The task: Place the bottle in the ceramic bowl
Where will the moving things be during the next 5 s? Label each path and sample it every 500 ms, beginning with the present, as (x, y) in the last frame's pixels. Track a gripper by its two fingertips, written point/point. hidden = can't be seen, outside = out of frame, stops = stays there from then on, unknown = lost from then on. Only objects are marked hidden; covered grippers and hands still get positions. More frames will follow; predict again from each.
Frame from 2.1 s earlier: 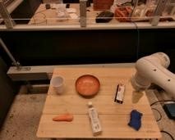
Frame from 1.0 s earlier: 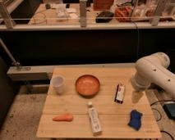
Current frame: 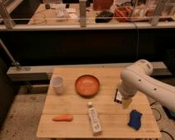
robot's right gripper: (126, 106)/(118, 85) (121, 107)/(112, 88) (116, 109)/(106, 89) (113, 110)/(101, 92) (110, 112)/(98, 94) (108, 114)/(94, 98) (107, 115)/(92, 100) (106, 116)/(91, 102) (106, 116)/(90, 103) (105, 117)/(90, 104) (105, 117)/(90, 105)

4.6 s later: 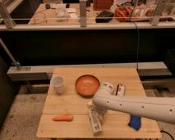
white plastic bottle: (95, 120) (95, 121) (96, 122) (95, 123) (94, 121) (90, 118) (72, 116) (72, 117) stops
orange carrot: (64, 118) (64, 118) (64, 118) (64, 118) (64, 118) (63, 118) (57, 117) stops
robot's right gripper: (105, 117)/(90, 104) (105, 117)/(90, 105) (101, 115)/(93, 108) (98, 112)/(96, 110) (98, 112)/(97, 111) (99, 105)/(98, 104) (98, 98)/(97, 98) (100, 107)/(91, 99) (99, 106)/(86, 97) (96, 107)/(82, 98) (94, 112)/(77, 103)

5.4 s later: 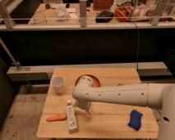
white plastic bottle: (72, 117) (78, 119) (84, 121) (76, 118) (78, 117) (79, 113) (82, 108) (82, 104) (82, 100) (82, 96) (82, 92)
robot's right gripper: (91, 112)/(74, 105) (89, 113)/(71, 107) (88, 114)/(70, 109) (85, 114)/(71, 111) (80, 112)/(78, 112) (84, 108)/(82, 108) (84, 103)/(82, 103) (84, 100)/(83, 99) (84, 96)/(82, 96) (84, 93)/(82, 93) (84, 90)/(83, 90)

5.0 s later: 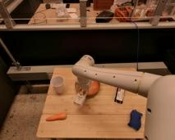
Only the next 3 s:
white plastic bottle: (82, 92) (85, 88) (87, 87) stops
robot's right gripper: (84, 90)/(83, 90) (87, 86)/(85, 86) (88, 85)/(87, 85) (89, 85)/(86, 84) (90, 85)/(85, 83) (91, 85)/(84, 83) (92, 85)/(83, 82)

